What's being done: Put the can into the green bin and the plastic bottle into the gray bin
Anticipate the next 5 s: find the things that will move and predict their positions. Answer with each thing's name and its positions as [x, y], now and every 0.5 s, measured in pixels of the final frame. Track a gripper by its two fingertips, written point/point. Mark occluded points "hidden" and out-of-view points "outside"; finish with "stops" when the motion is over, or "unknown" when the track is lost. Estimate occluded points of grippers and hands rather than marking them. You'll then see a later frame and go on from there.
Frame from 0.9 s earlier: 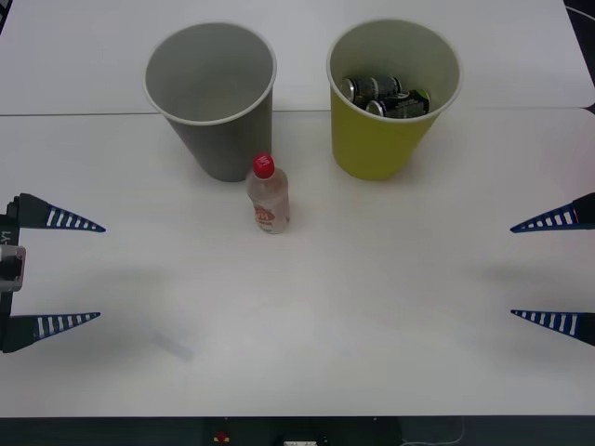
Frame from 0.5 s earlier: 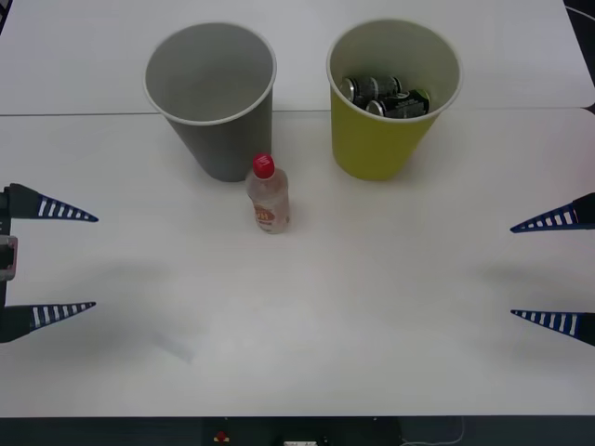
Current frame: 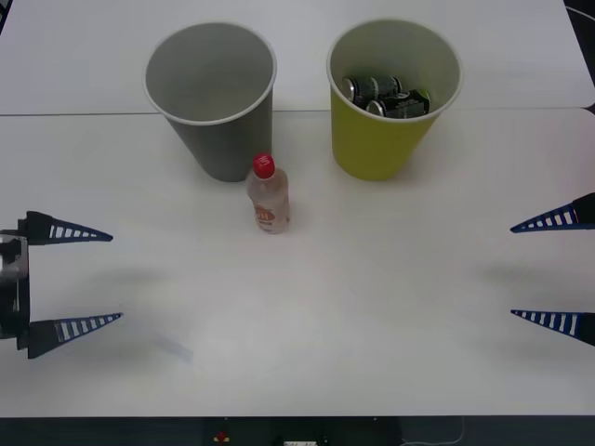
clear plastic bottle with red cap: [269, 196] [269, 196] [269, 196] [269, 196] [269, 196] [269, 196] [269, 196] [269, 196] [275, 194] [279, 201] [272, 209]
robot's left gripper: [118, 312]/[112, 241] [151, 296]/[128, 236] [178, 288]/[146, 241] [221, 267]/[184, 230] [265, 248]/[224, 218] [287, 233]/[243, 203] [302, 219]/[259, 190] [309, 211]/[268, 183] [296, 201]/[285, 194] [301, 207]/[292, 200] [299, 222]/[290, 214]

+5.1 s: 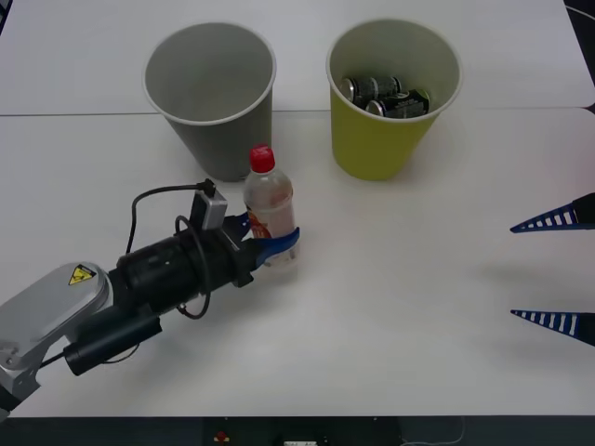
clear plastic bottle with red cap: [271, 209] [252, 168] [242, 113] [222, 59] [155, 29] [141, 9] [178, 12] [204, 31] [224, 114] [236, 105] [228, 106]
robot's left gripper: [297, 221]/[288, 213] [283, 187]/[274, 180] [276, 139]/[265, 133] [256, 81]/[245, 77] [191, 54]/[179, 49] [170, 27]/[156, 21] [199, 35]/[186, 29] [224, 41]/[189, 20] [233, 47]/[183, 8] [210, 80]/[175, 38] [158, 160]/[144, 98]

